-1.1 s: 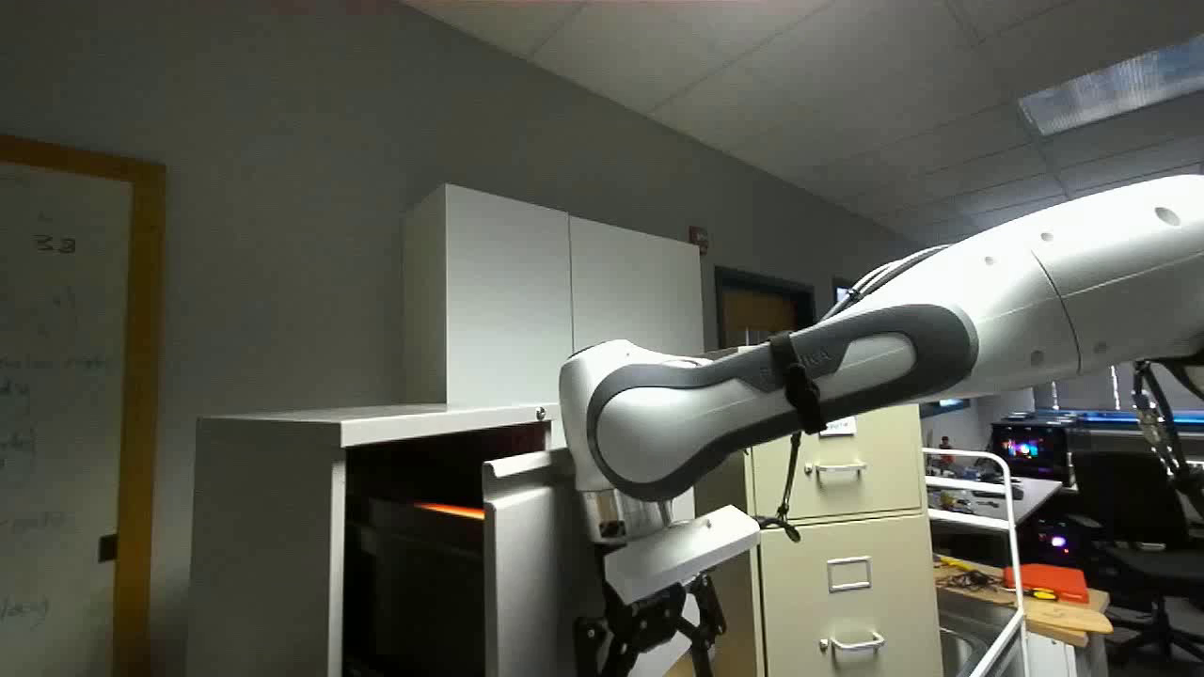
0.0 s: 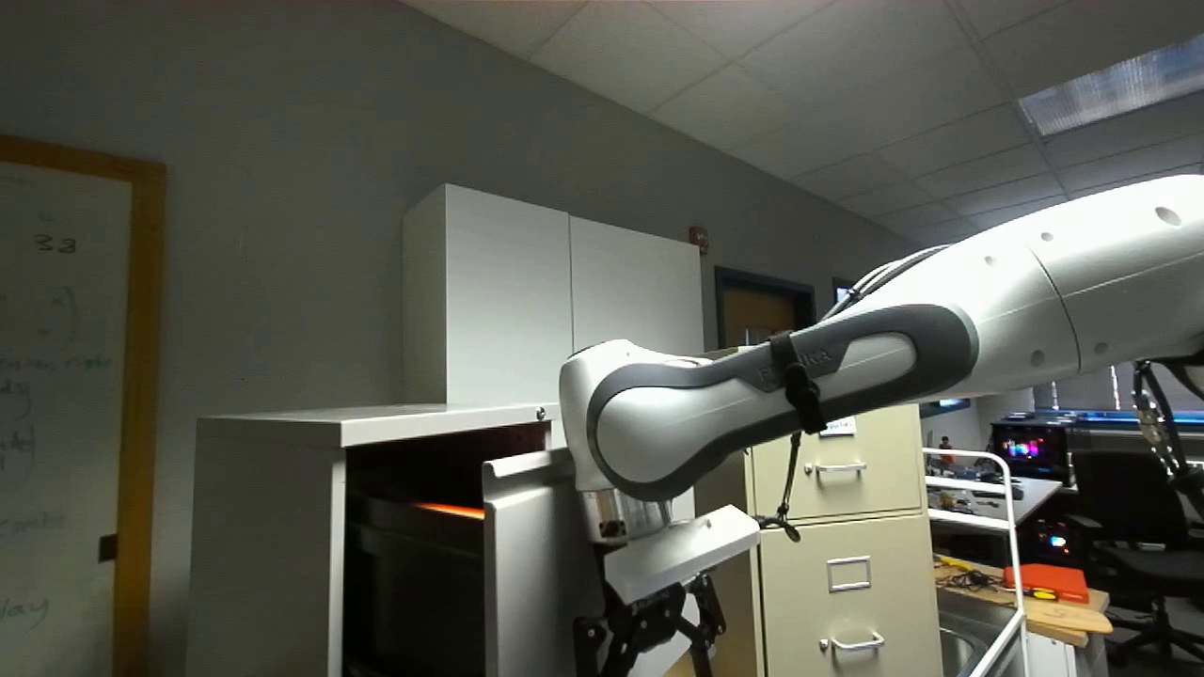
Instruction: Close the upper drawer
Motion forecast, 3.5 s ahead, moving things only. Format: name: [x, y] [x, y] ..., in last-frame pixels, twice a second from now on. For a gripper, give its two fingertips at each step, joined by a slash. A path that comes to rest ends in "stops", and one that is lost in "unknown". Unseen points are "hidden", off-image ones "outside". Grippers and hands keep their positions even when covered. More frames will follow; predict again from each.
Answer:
light gray cabinet drawer: [523, 568] [523, 568] [523, 568] [518, 566] [514, 565] [499, 561] [478, 555] [457, 549]
gripper: outside outside outside [659, 650]/[642, 656] [612, 548]/[611, 548] [574, 520]/[574, 520] [521, 503]/[520, 503] [477, 496]/[477, 496]

